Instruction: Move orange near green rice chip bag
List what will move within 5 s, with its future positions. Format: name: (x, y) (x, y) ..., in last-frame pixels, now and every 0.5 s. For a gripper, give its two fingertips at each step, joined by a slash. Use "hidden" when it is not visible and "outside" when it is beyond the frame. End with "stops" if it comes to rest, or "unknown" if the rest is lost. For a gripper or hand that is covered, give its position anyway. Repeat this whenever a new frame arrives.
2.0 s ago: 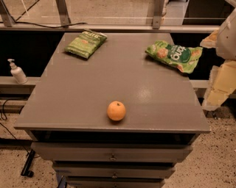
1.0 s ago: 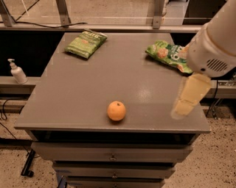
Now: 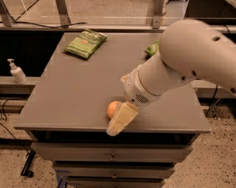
orange: (117, 111) (117, 110) (119, 108) (122, 96) (124, 85) (125, 71) (122, 52) (128, 51) (139, 37) (151, 16) (158, 15)
robot gripper: (110, 133)/(121, 80) (106, 126)/(115, 90) (109, 116)/(113, 99) (111, 105)/(115, 88) (113, 94)/(118, 78) (115, 81)/(118, 64) (114, 64)/(115, 45) (123, 62)/(121, 45) (135, 48)/(132, 31) (147, 28)/(144, 9) (154, 27)/(151, 9)

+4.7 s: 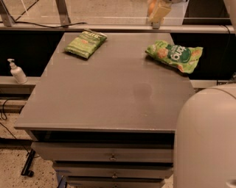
orange: (155, 9) (159, 19) (164, 28) (167, 38) (168, 46) (168, 52) (167, 56) (166, 58) (164, 57) (159, 57) (146, 63)
robot gripper: (151, 21)/(148, 1) (155, 30)/(152, 12) (159, 39)/(156, 23) (162, 47)/(159, 33) (163, 55)/(161, 41) (163, 62)/(161, 48) (162, 66)/(160, 51) (161, 68)/(158, 54) (159, 66)/(156, 52) (159, 67)/(156, 47) (163, 76)/(156, 38)

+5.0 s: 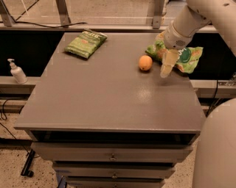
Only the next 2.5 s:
orange: (146, 63) (145, 62) (145, 62) (142, 62) (140, 61) (138, 61)
robot gripper: (163, 76)/(156, 38) (162, 73)/(157, 34) (162, 70)/(157, 30) (182, 58)/(182, 19) (202, 45)/(208, 7) (216, 37)/(224, 0)

